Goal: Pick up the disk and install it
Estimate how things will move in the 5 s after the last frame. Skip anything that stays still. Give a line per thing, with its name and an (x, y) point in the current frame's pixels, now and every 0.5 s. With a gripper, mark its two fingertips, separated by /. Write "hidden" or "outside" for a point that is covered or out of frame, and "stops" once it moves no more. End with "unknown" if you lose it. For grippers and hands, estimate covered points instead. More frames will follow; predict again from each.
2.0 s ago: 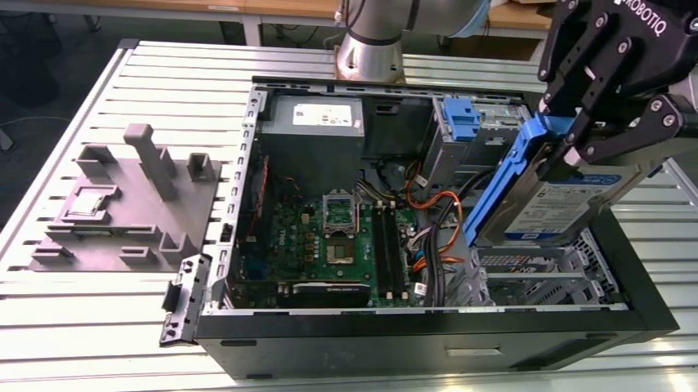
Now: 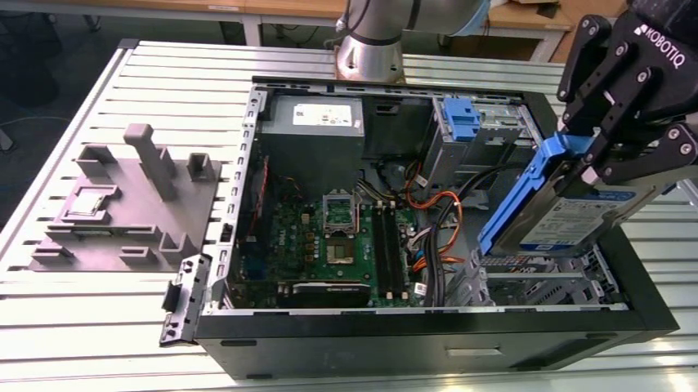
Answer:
hard disk in blue caddy: (571, 200) (571, 204) (570, 207) (570, 210) (569, 213) (568, 216) (565, 219) (563, 222) (562, 223) (538, 250) (515, 277)
gripper: (554, 162)/(566, 188) (552, 166)/(564, 192) (554, 171)/(566, 197) (555, 175)/(566, 201) (553, 178)/(564, 204) (550, 182)/(561, 208) (547, 186)/(558, 212) (545, 190)/(555, 215) stops

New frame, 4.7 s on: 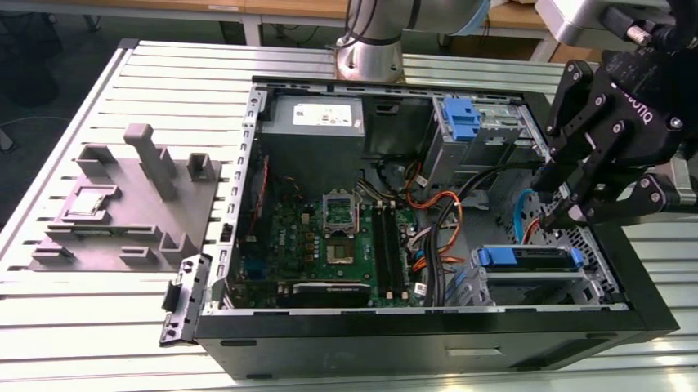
gripper: (543, 191)/(555, 218) (543, 188)/(556, 221) (542, 196)/(552, 221) (543, 212)/(544, 215) (539, 219)/(539, 219) (534, 225)/(534, 225) (532, 227)/(532, 227) (533, 227)/(533, 227) (533, 227)/(533, 227) (537, 228)/(537, 228) (548, 229)/(548, 229)

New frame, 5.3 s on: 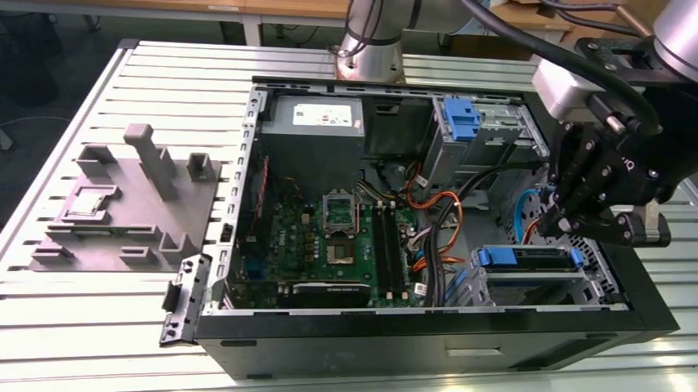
gripper: (549, 229)/(549, 229) (551, 229)/(551, 229) (559, 227)/(559, 227) (566, 226)/(566, 226) (570, 224)/(570, 224) (573, 222)/(573, 222) (577, 220)/(577, 220) (577, 217)/(577, 217) stops

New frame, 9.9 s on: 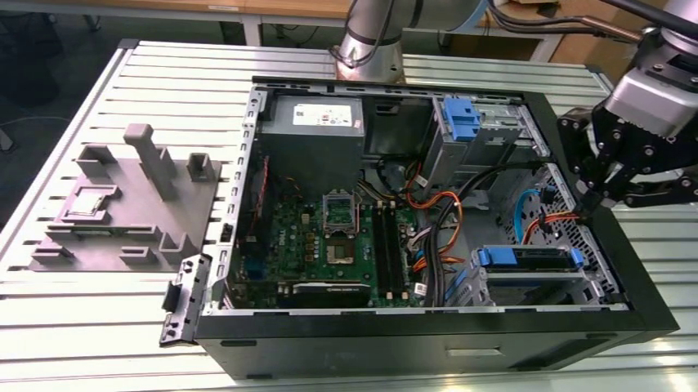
gripper: (584, 211)/(584, 211) (585, 211)/(585, 211) (586, 210)/(586, 210) (587, 212)/(589, 213) (582, 209)/(596, 216) stops

